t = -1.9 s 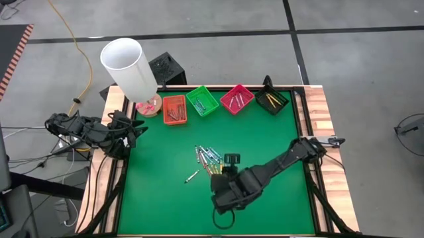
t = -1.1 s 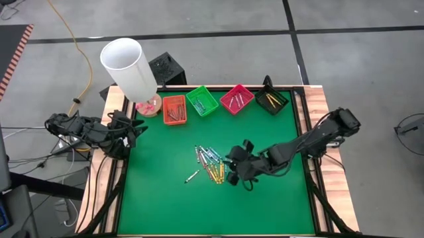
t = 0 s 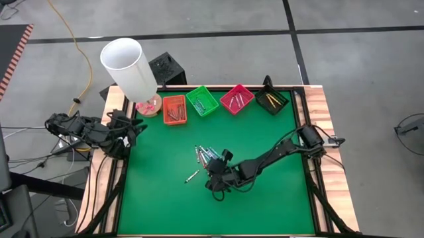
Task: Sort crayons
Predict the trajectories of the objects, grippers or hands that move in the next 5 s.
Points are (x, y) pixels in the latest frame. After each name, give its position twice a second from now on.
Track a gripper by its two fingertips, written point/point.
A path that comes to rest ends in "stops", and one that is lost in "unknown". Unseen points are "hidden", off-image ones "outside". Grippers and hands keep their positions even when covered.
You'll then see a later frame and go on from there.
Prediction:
blue crayon: (212, 155) hidden hidden hidden hidden (217, 153) (227, 148) stops
blue crayon: (215, 153) hidden hidden hidden hidden hidden (231, 148) stops
white crayon: (197, 154) (197, 154) (197, 154) (197, 154) (195, 154) (194, 155) (193, 155) (187, 156) (182, 157) stops
robot's right gripper: (206, 167)/(208, 163) (204, 156)/(207, 153) (202, 158)/(205, 154) (203, 158)/(205, 154) (206, 159)/(208, 155) (208, 159)/(210, 155) (208, 160)/(210, 157) (203, 160)/(205, 157) (206, 162)/(208, 159) stops

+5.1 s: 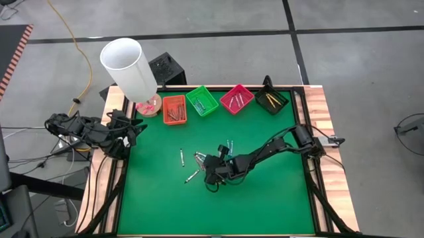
blue crayon: hidden hidden hidden (224, 107) (218, 101) (207, 100) hidden hidden hidden hidden (208, 100)
robot's right gripper: (207, 161)/(208, 161) (205, 155)/(206, 155) (208, 135)/(208, 135) (223, 105)/(223, 105) (218, 98)/(218, 98) (203, 95)/(203, 95) (201, 99)/(201, 99) (201, 98)/(201, 98) (200, 98)/(202, 97) (198, 99)/(199, 97) (216, 126)/(218, 125)

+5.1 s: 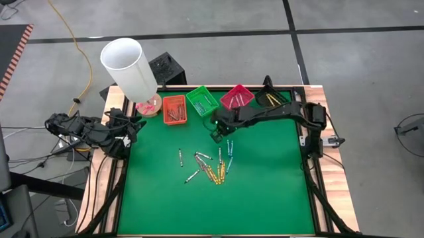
blue crayon: (228, 147) hidden hidden hidden hidden hidden hidden hidden hidden hidden (205, 102)
blue crayon: (232, 147) hidden hidden hidden hidden hidden hidden (253, 152) (258, 152) stops
robot's right gripper: (220, 131)/(222, 129) (225, 142)/(227, 140) (228, 145)/(232, 142) (226, 147)/(230, 144) (228, 148)/(233, 146) (229, 148)/(231, 147) (229, 147)/(229, 147) (214, 137)/(214, 137) (205, 107)/(205, 107) (200, 97)/(200, 97) (201, 96)/(201, 96)

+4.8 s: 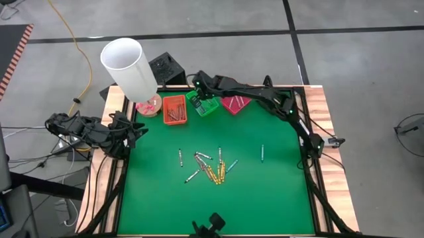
robot's right gripper: (200, 94)/(200, 94) (202, 98)/(202, 98) (203, 98)/(203, 98) (203, 99)/(203, 99) (203, 100)/(204, 99) (201, 98)/(202, 97) (217, 107)/(219, 105) (233, 129)/(234, 127) (258, 150)/(260, 149) (256, 153)/(261, 151) (255, 153)/(261, 151)

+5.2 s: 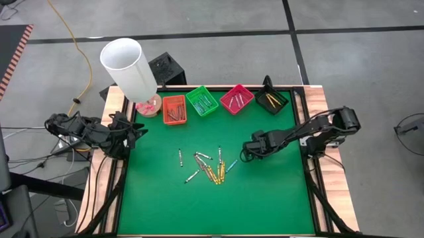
robot's right gripper: (255, 154)/(261, 152) (257, 155)/(259, 154) (253, 153)/(253, 153) (241, 144)/(241, 144) (219, 127)/(219, 127) (202, 108)/(202, 108) (205, 100)/(205, 100) stops

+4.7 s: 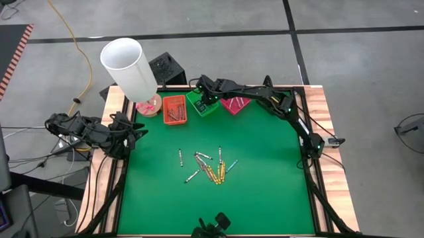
robot's right gripper: (204, 101)/(205, 100) (203, 98)/(205, 97) (226, 125)/(227, 122) (233, 162)/(232, 159) (230, 166)/(229, 163) (233, 170)/(231, 166) (233, 170)/(230, 165) (232, 168)/(231, 167) (232, 169)/(232, 169) (220, 161)/(220, 160) (200, 123)/(200, 123)

